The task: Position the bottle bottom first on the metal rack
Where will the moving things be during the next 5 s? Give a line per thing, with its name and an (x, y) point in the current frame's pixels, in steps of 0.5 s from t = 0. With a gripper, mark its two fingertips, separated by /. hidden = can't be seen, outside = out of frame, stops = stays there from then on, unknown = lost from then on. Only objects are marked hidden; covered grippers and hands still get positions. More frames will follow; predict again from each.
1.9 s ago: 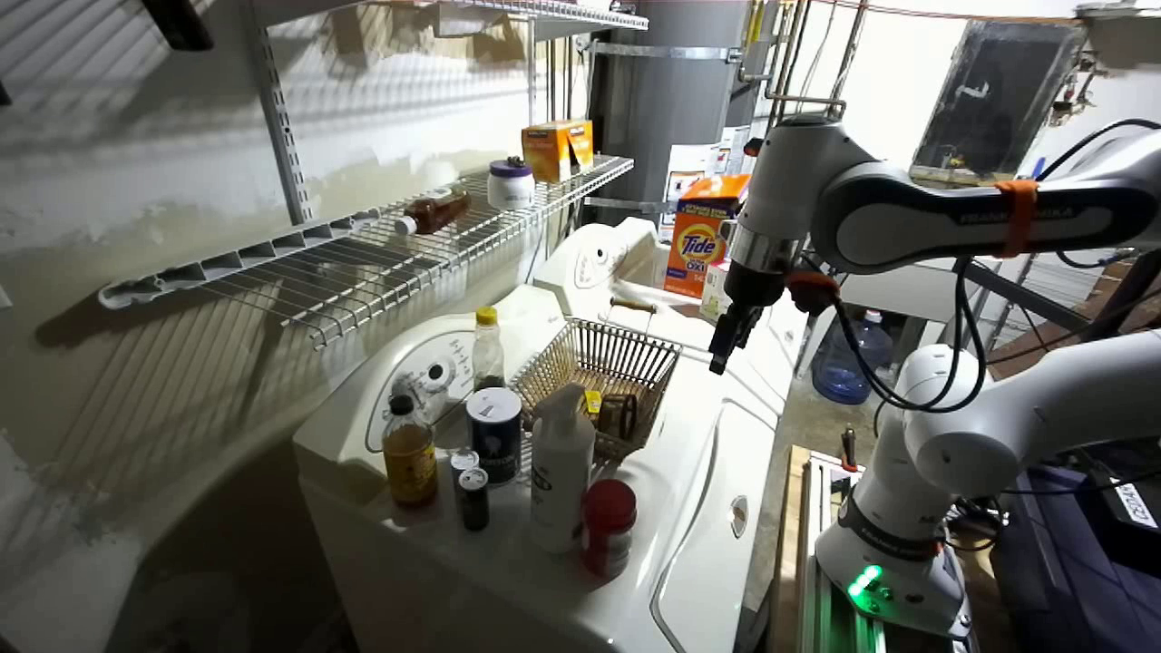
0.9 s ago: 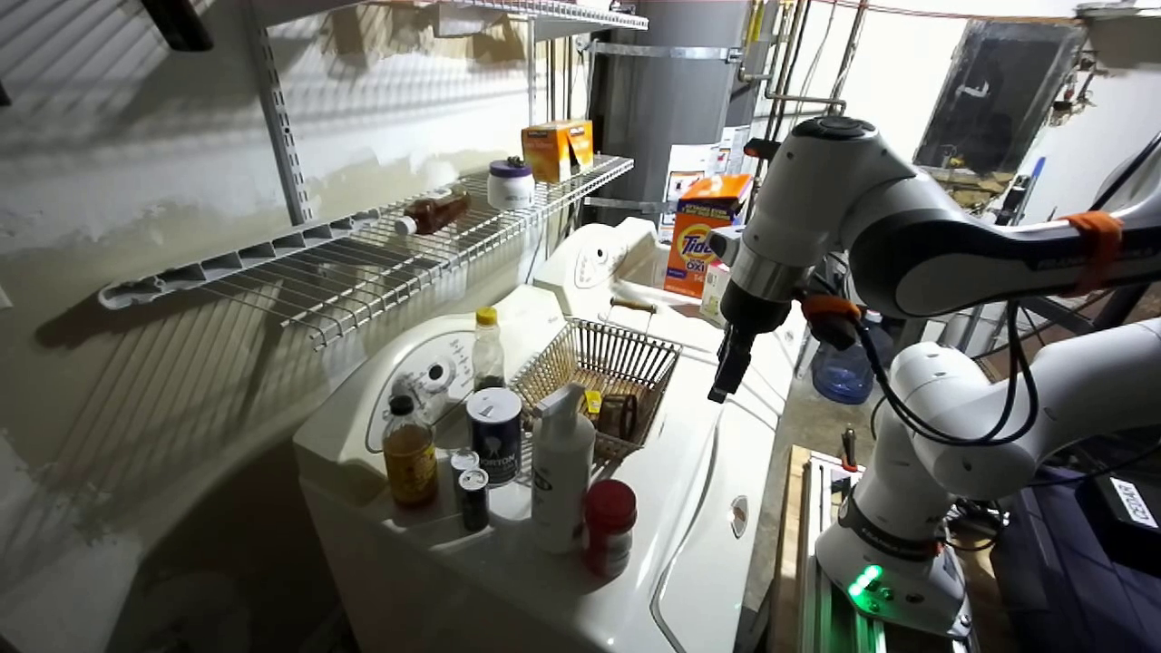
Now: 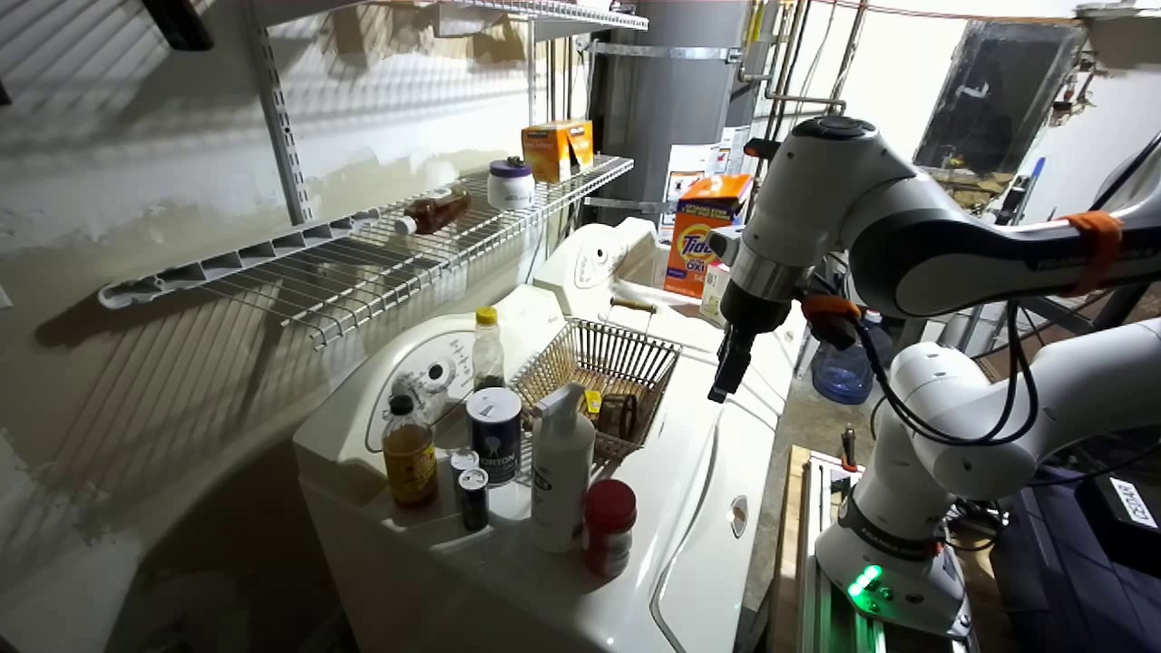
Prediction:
gripper: (722, 356)/(714, 396) (692, 278)/(690, 325) (609, 210)/(616, 261) (567, 195)/(578, 247) (567, 194)/(579, 246) (540, 172)/(564, 221) (500, 170)/(531, 213) (476, 174)/(508, 215) (454, 175)/(486, 216) (447, 179)/(478, 219) (444, 183)/(476, 222)

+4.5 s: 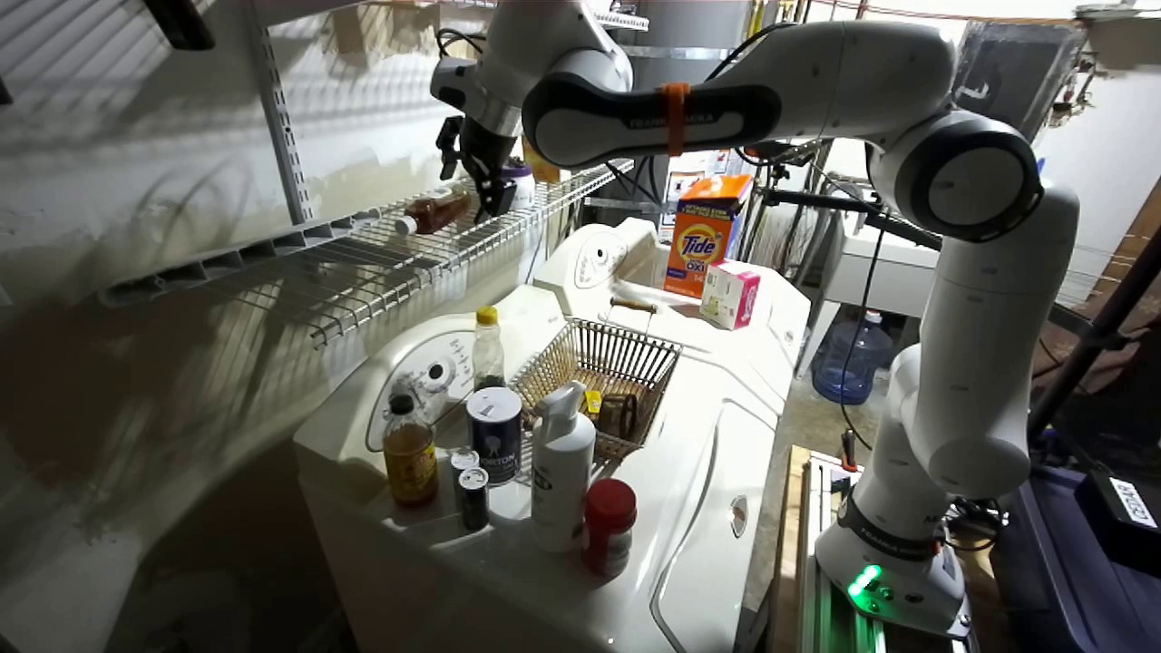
white-capped bottle of brown liquid: (435, 210) (435, 210) (435, 210) (435, 210) (435, 210) (435, 210) (435, 209) (436, 207) (436, 199) (419, 191) (412, 184)
gripper: (447, 179)/(478, 219) (444, 183)/(476, 223) (429, 181)/(463, 219) (419, 181)/(453, 218) (418, 189)/(452, 223) (415, 194)/(450, 226) (416, 199)/(441, 224) (424, 199)/(438, 214) (424, 189)/(433, 204) (410, 174)/(414, 189) (406, 168)/(406, 181)

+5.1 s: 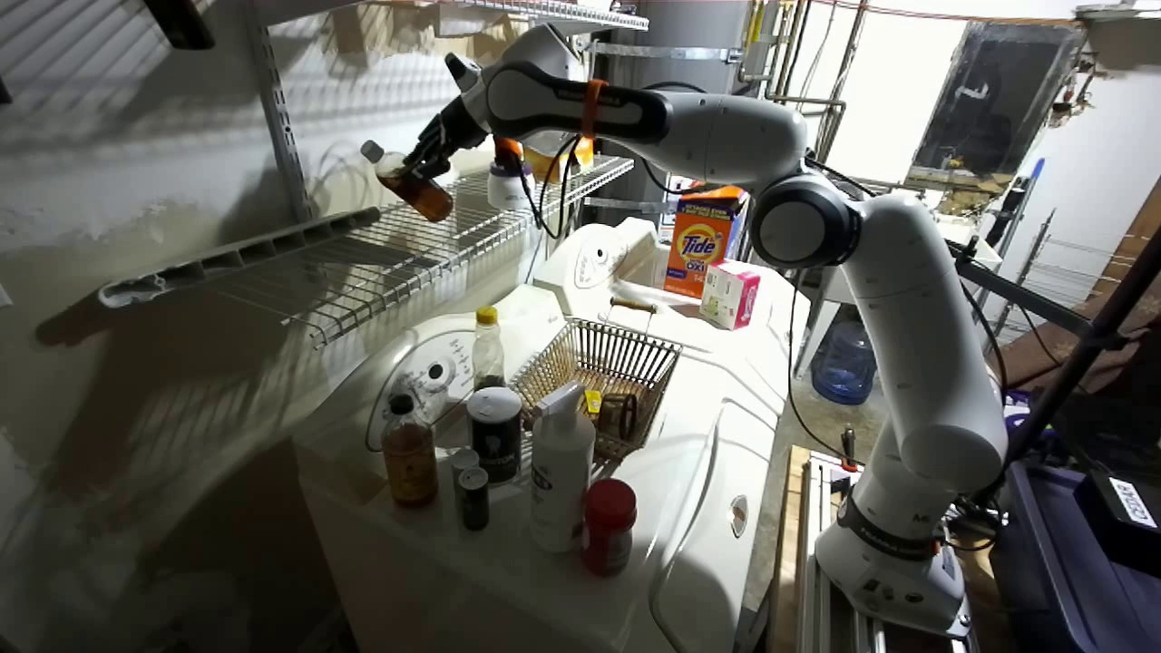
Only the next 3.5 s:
gripper: (407, 167)/(406, 180) (417, 161)/(413, 170) (414, 166)/(408, 171) (428, 171)/(422, 174) (447, 162)/(436, 171) (462, 159)/(452, 172) (484, 163)/(477, 180) (499, 168)/(493, 188)

